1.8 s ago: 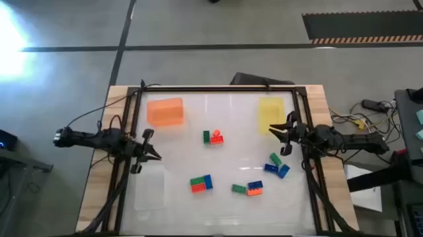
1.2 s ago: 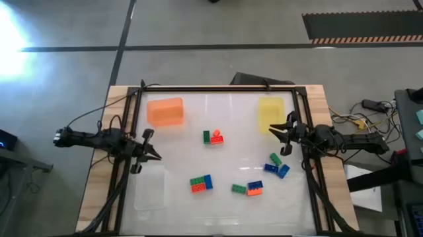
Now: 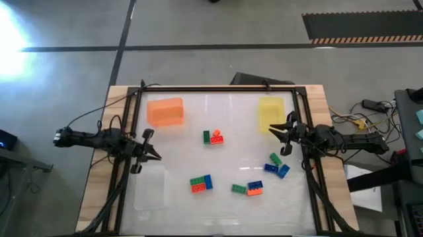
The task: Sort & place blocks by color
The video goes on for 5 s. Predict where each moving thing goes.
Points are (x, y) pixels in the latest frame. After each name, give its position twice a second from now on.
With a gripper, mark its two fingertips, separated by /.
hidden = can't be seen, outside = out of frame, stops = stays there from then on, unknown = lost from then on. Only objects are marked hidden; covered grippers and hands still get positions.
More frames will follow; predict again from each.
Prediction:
robot's left gripper: (163, 160)/(163, 161) (163, 160)/(163, 161) (163, 160)/(163, 161) (153, 153)/(153, 154) (143, 148)/(143, 148) (152, 119)/(152, 119) (182, 117)/(182, 117) (200, 130)/(200, 130) (207, 135)/(207, 135) (209, 135)/(209, 135) (204, 134)/(210, 135)
robot's right gripper: (266, 131)/(267, 129) (266, 131)/(267, 129) (266, 131)/(267, 129) (266, 133)/(266, 131) (272, 127)/(272, 124) (281, 120)/(282, 117) (279, 121)/(279, 118) (278, 121)/(278, 118) stops

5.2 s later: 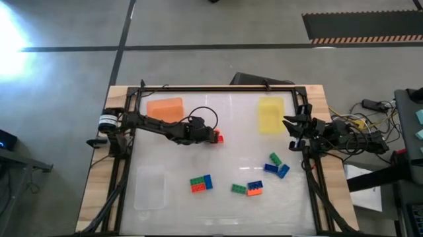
green block: hidden hidden hidden (200, 140) hidden hidden hidden hidden hidden hidden (194, 167)
robot's left gripper: (204, 133)/(209, 134) (202, 134)/(207, 135) (196, 136)/(202, 137) (197, 136)/(203, 137) (198, 139)/(201, 139) (196, 140)/(200, 141) (195, 137)/(205, 139) (194, 139)/(204, 141) (195, 139)/(201, 141) (196, 140)/(201, 143) (166, 180)/(168, 185)

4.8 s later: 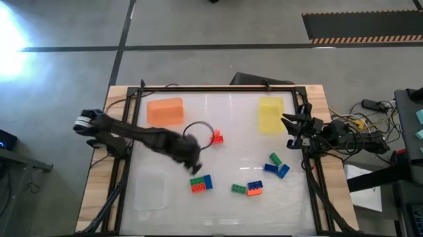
green block: (194, 167) hidden hidden hidden hidden hidden (146, 182) stops
robot's left gripper: (187, 162)/(191, 165) (149, 185)/(152, 190) (143, 183)/(148, 187) (142, 181)/(149, 188) (173, 170)/(176, 179) (200, 148)/(200, 155) (197, 135)/(197, 139) (184, 127)/(185, 132) stops
robot's right gripper: (275, 120)/(275, 117) (274, 121)/(275, 118) (274, 121)/(275, 118) (274, 121)/(275, 118) (275, 120)/(275, 117) (264, 119)/(264, 116) (244, 120)/(244, 118) (225, 123)/(225, 121) (219, 130)/(218, 128) (216, 131)/(215, 127) (217, 134)/(215, 126)

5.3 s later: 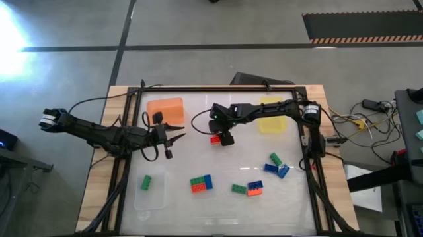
small red block: hidden hidden (215, 132) hidden hidden hidden hidden hidden (269, 113) stops
robot's left gripper: (184, 128)/(186, 132) (184, 128)/(186, 132) (184, 128)/(186, 132) (184, 128)/(186, 132) (184, 128)/(186, 132) (185, 127)/(186, 132) (190, 131)/(191, 135) (202, 146)/(203, 150) (201, 173)/(201, 177) (196, 183)/(196, 183) (194, 177)/(194, 177)
robot's right gripper: (217, 134)/(215, 127) (217, 135)/(216, 129) (216, 131)/(216, 129) (248, 108)/(249, 106) (271, 109)/(274, 107) (268, 109)/(273, 107) (260, 112)/(264, 109) (240, 124)/(242, 119) (238, 130)/(239, 126) stops

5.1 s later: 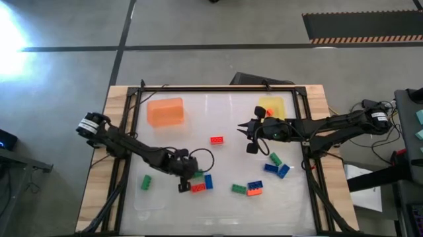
green block: (196, 174) (196, 173) (196, 173) (196, 173) (193, 173) (188, 174) hidden hidden hidden hidden hidden
robot's left gripper: (193, 173)/(193, 173) (194, 169)/(194, 170) (197, 167)/(198, 178) (196, 169)/(197, 176) (197, 170)/(198, 175) (171, 173)/(173, 178) (145, 181)/(149, 185) (142, 179)/(147, 182) (142, 179)/(147, 183) (142, 179)/(149, 184) (149, 182)/(155, 188)
robot's right gripper: (238, 129)/(238, 126) (238, 129)/(238, 126) (238, 129)/(239, 126) (238, 129)/(238, 127) (238, 129)/(238, 127) (238, 129)/(238, 127) (238, 129)/(238, 127) (238, 129)/(238, 127) (238, 129)/(238, 126) (237, 93)/(238, 91) (232, 113)/(233, 111)

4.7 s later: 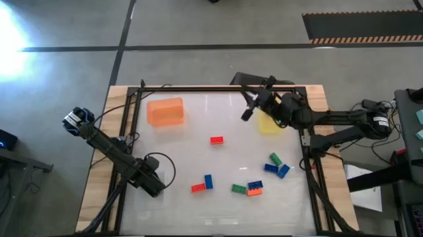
robot's left gripper: (143, 180)/(150, 185) (149, 182)/(156, 187) (151, 180)/(157, 186) (152, 179)/(158, 185) (152, 178)/(159, 184) (156, 175)/(162, 181) (162, 172)/(167, 178) (178, 160)/(182, 167) (195, 141)/(195, 150) (196, 141)/(196, 145) (194, 137)/(194, 138)
robot's right gripper: (238, 88)/(240, 86) (233, 118)/(233, 116) (232, 117)/(233, 115) (232, 118)/(233, 115) (232, 118)/(233, 116) (233, 119)/(233, 116) (233, 120)/(234, 118) (234, 122)/(235, 120) (234, 119)/(235, 117) (232, 118)/(232, 115) (223, 121)/(223, 119)

